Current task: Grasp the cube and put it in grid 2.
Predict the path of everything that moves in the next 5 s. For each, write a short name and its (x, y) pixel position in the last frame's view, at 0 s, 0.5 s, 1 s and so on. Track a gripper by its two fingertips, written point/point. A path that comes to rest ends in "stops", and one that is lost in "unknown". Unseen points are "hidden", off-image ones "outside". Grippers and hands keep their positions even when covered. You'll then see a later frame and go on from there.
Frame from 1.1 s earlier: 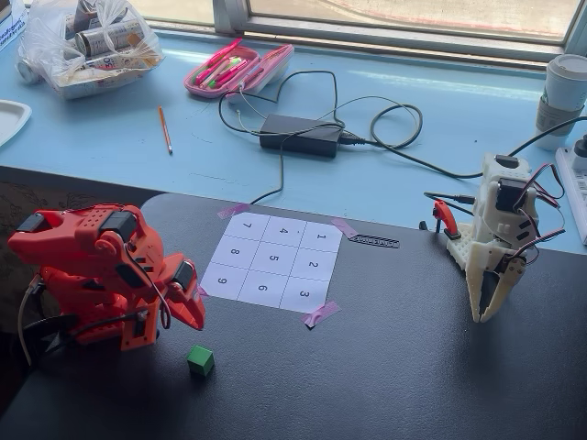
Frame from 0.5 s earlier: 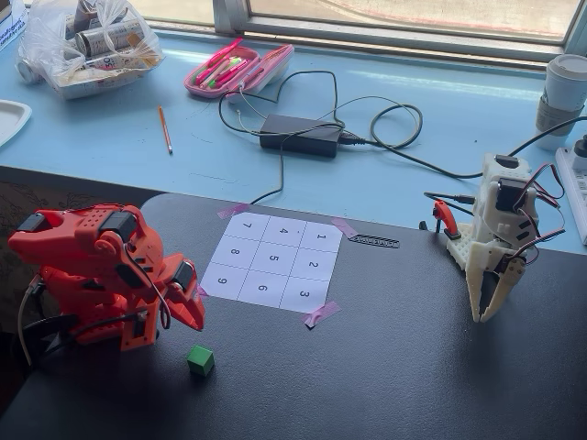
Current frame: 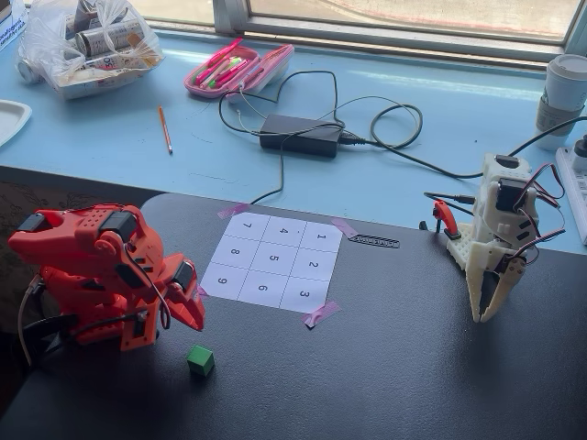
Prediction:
green cube: (201, 360) (201, 360) (201, 360) (201, 360) (201, 360) (201, 360) (200, 360) (199, 355) (223, 326) (273, 271) hidden
left gripper: (199, 330)/(203, 328) (199, 330)/(203, 328) (199, 330)/(203, 328) (194, 332)/(209, 333) (184, 337)/(220, 340) (178, 351)/(219, 361) (182, 361)/(218, 374) (188, 359)/(206, 366) (212, 333)/(231, 336) (262, 280)/(283, 279) (294, 246)/(315, 245)

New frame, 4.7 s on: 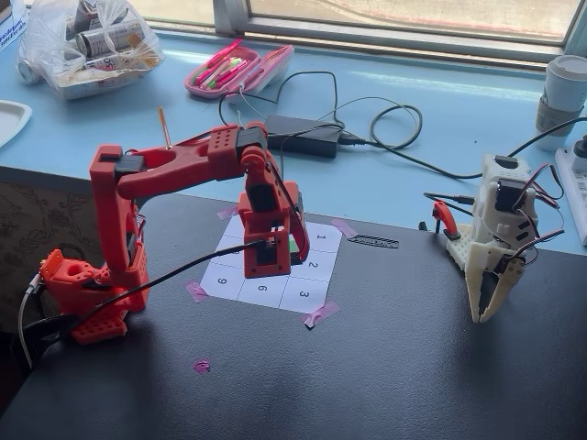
green cube: (292, 250) hidden hidden hidden hidden hidden (305, 260) stops
left gripper: (283, 259)/(304, 258) (302, 237)/(323, 236) (301, 246)/(322, 245) (300, 255)/(321, 254) (299, 264)/(320, 263) (300, 244)/(332, 238) (293, 229)/(333, 216) (250, 239)/(287, 221) (202, 285)/(238, 274) (206, 317)/(238, 306) (203, 329)/(220, 323)

